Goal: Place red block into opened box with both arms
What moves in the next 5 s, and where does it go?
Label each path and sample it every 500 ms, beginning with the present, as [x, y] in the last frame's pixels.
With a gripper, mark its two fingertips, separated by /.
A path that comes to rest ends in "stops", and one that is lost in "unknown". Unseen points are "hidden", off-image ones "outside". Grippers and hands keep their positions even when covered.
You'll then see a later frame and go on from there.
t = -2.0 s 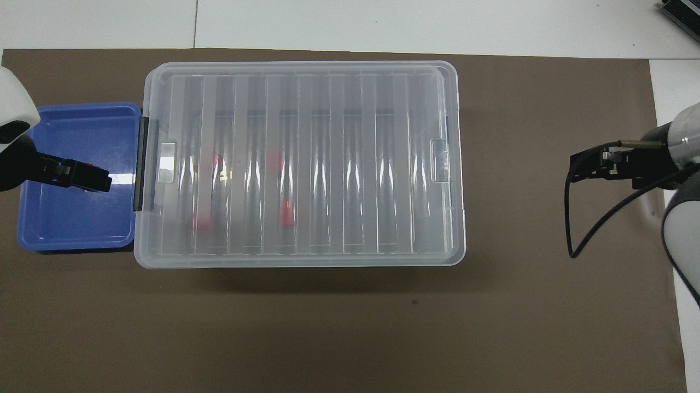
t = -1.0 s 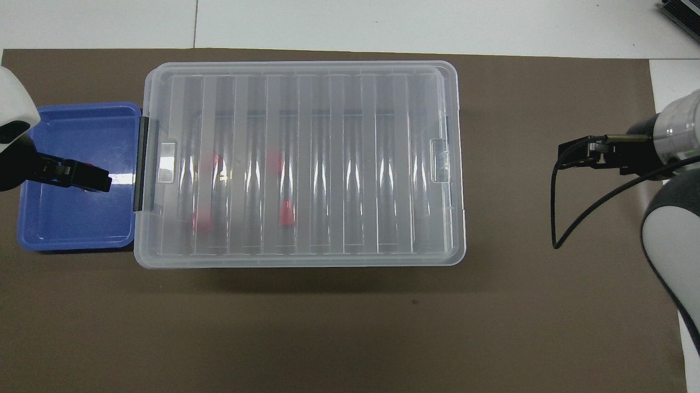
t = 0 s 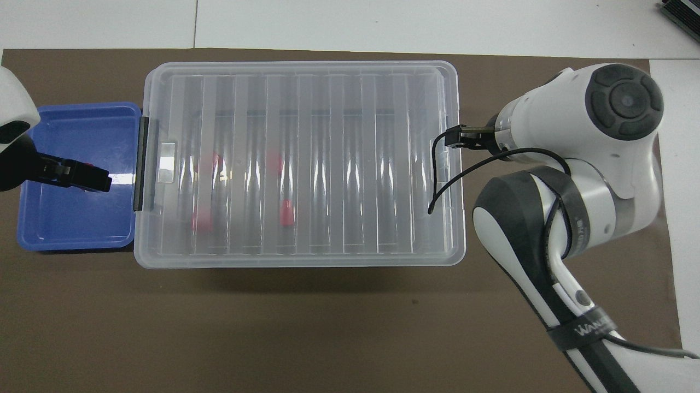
clear ribbed plastic lid: [303, 164] [303, 164] [303, 164] [313, 164] [347, 164] [391, 164] [411, 164] [420, 164] stops
small red block: hidden hidden hidden [85, 177] [85, 177] [85, 177] [85, 177] [85, 177] [84, 177] [79, 179] [43, 169]
robot's left gripper: [103, 183]/[45, 174] [103, 183]/[45, 174] [103, 183]/[45, 174] [90, 182]/[31, 175] [66, 167]/[8, 168] [67, 165]/[19, 166] [88, 178]/[47, 175] [98, 175]/[59, 171] [91, 175]/[75, 172] [86, 177]/[71, 175] [51, 163]/[33, 162]
robot's right gripper: [504, 147]/[457, 143] [497, 158]/[452, 155] [498, 161]/[453, 159] [508, 160]/[463, 160] [544, 157]/[499, 161] [578, 150]/[535, 162] [597, 148]/[555, 164] [603, 147]/[561, 165] [606, 147]/[565, 165] [605, 145]/[561, 161] [574, 149]/[523, 152]

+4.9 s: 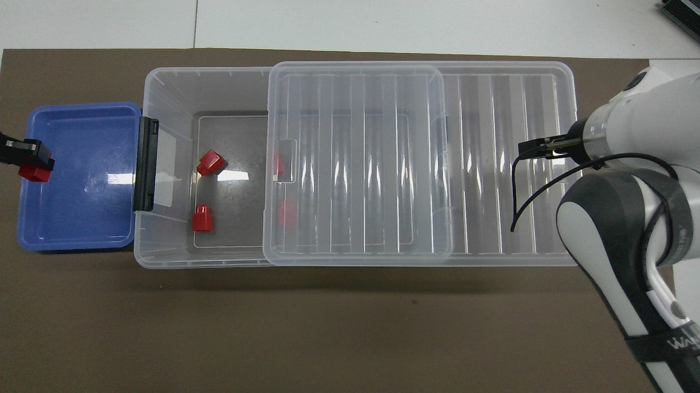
small red block: [36, 169] [97, 164] [168, 170] [218, 189] [227, 197] [234, 195] stops
robot's left gripper: [47, 164]/[29, 163] [121, 153]/[102, 158] [202, 154]/[186, 162] [221, 180]/[207, 187] [232, 188]/[218, 193] [240, 185]/[227, 190] [240, 187]/[226, 191] [241, 186]/[221, 192] [236, 177]/[205, 187] [187, 164]/[136, 172] [65, 183]/outside
robot's right gripper: [577, 148]/[527, 153] [585, 158]/[530, 148] [619, 162]/[560, 149] [634, 177]/[573, 165] [634, 186]/[574, 173] [637, 193]/[576, 181] [638, 192]/[577, 182] [637, 190]/[576, 181] [637, 190]/[576, 181] [637, 190]/[576, 181] [634, 172]/[594, 164]

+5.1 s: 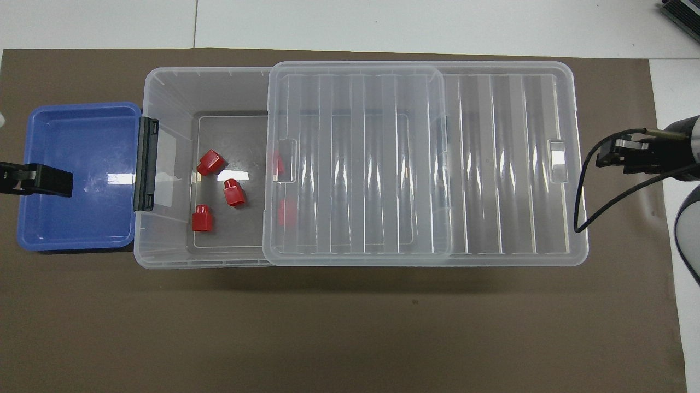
clear ribbed plastic lid: [423, 164] [423, 164] [422, 164] [389, 164] [349, 164] [314, 164] [306, 164] stops
robot's left gripper: [64, 188]/outside [75, 206]/[8, 198] [75, 218]/[10, 204] [76, 207]/[10, 193] stops
robot's right gripper: [628, 168]/[598, 161] [618, 154]/[618, 154] [590, 147]/[590, 146] [548, 147]/[548, 147] [506, 152]/[506, 152] [476, 158]/[475, 158] [465, 162]/[465, 162] [477, 164]/[476, 164] [531, 179]/[513, 177] [611, 178]/[553, 168] [641, 179]/[582, 167]

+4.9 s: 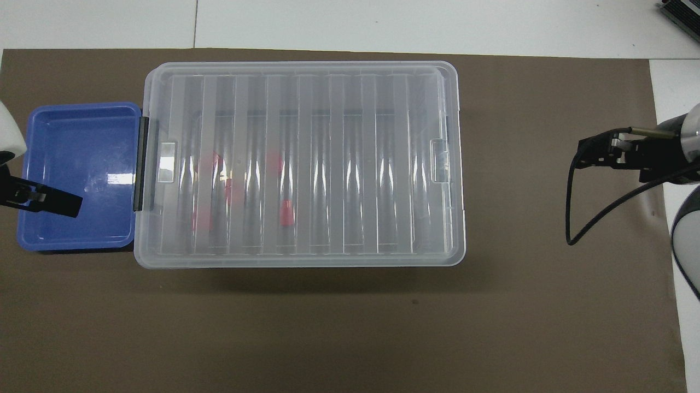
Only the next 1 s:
robot's right gripper: [642, 177]/[582, 165] [639, 190]/[579, 178] [636, 187]/[576, 181]

